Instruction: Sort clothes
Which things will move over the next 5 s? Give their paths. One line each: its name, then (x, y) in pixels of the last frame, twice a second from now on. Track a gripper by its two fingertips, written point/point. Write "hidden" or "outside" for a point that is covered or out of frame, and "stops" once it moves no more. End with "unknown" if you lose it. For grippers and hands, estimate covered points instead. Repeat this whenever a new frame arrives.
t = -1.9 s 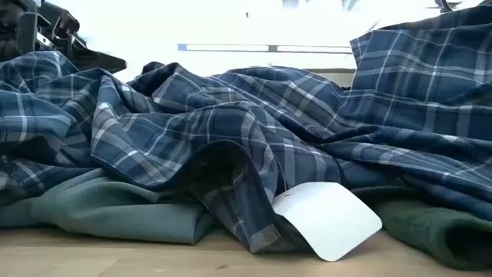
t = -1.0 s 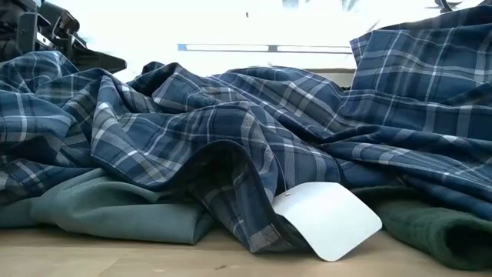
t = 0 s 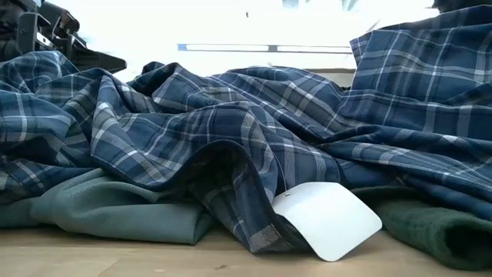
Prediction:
blue plaid garment with tag: (165, 146) (165, 146) (165, 146) (165, 146) (165, 146) (165, 147) (165, 147) (165, 138) (204, 89) (224, 68) (217, 88)
robot's left gripper: (124, 65)/(124, 65) (124, 66)/(124, 65) (125, 61)/(125, 61) (122, 53)/(122, 53) (105, 27)/(105, 27) (105, 19)/(105, 18) (110, 30)/(109, 29) stops
robot's right gripper: outside outside outside (195, 9)/(195, 9) (166, 10)/(166, 10) outside (138, 115)/(155, 123) (155, 138)/(157, 138) outside outside (317, 54)/(318, 53)

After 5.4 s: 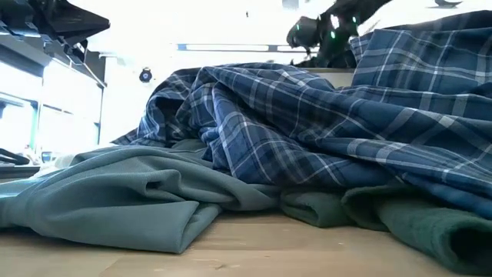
robot's left gripper: (111, 26)/(110, 25) (115, 37)/(114, 36) (141, 91)/(141, 90) (142, 87)/(142, 87) (138, 86)/(138, 86) stops
robot's right gripper: (298, 133)/(299, 133) (301, 89)/(311, 90) (202, 48)/(208, 51) (198, 102)/(199, 100) (282, 6)/(282, 6) (295, 94)/(295, 94) (297, 135)/(303, 135) (233, 69)/(241, 69) (241, 118)/(244, 111) (267, 52)/(267, 52) (288, 91)/(288, 91)

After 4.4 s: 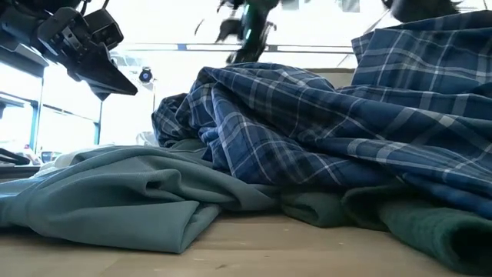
blue plaid garment: (357, 117) (357, 117) (357, 117) (357, 117) (357, 117) (357, 117) (357, 117) (357, 117) (357, 124) (292, 74) (223, 19)
robot's right gripper: (254, 68)/(254, 68) (285, 70)/(285, 70) (299, 175)/(300, 175) (309, 119)/(318, 118) (279, 162)/(288, 163) (282, 132)/(290, 133) (248, 1)/(256, 7) outside/(250, 13) (221, 127)/(243, 139) (215, 145)/(217, 146) outside

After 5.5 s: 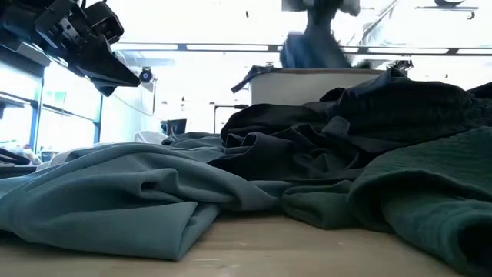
blue plaid garment: (311, 65) (300, 96) (300, 96) (300, 96) (298, 98) (297, 99) (296, 100) hidden hidden hidden hidden
robot's right gripper: (303, 56)/(303, 56) (294, 168)/(301, 171) (294, 92)/(303, 94) (315, 171)/(325, 170) (302, 112)/(311, 114) (246, 95)/(253, 102) (239, 103)/(245, 111) (253, 93)/(260, 101) (282, 147)/(292, 151) (290, 114)/(299, 117) (303, 174)/(313, 176)

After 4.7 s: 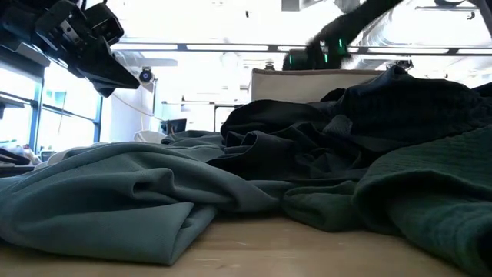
black drawstring pants: (347, 128) (347, 128) (347, 128) (345, 120) (338, 100) (281, 54) (281, 72) (281, 84) (281, 85) (277, 81) (269, 69)
robot's right gripper: (299, 158)/(309, 160) (299, 125)/(309, 126) (281, 40)/(289, 46) (322, 188)/(339, 192) (321, 103)/(323, 103) outside (304, 79)/(305, 79) (301, 143)/(309, 145) (271, 19)/(277, 27) (376, 118)/(389, 118) (280, 78)/(292, 80)

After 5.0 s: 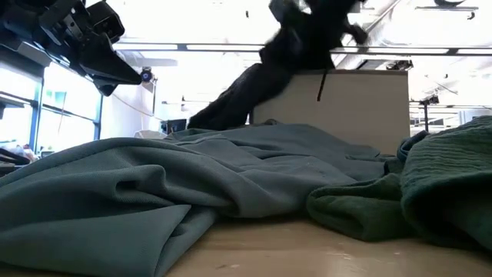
black drawstring pants: (269, 69) (266, 87) (265, 91) (265, 92) (263, 94) hidden hidden hidden hidden hidden hidden
robot's right gripper: (280, 78)/(292, 80) (296, 122)/(306, 122) (304, 141)/(314, 143) (272, 51)/(278, 56) (247, 100)/(250, 101) (292, 55)/(292, 55) (290, 166)/(293, 167) (289, 105)/(294, 107) (291, 157)/(297, 158) (292, 89)/(298, 90) (263, 17)/(268, 23)

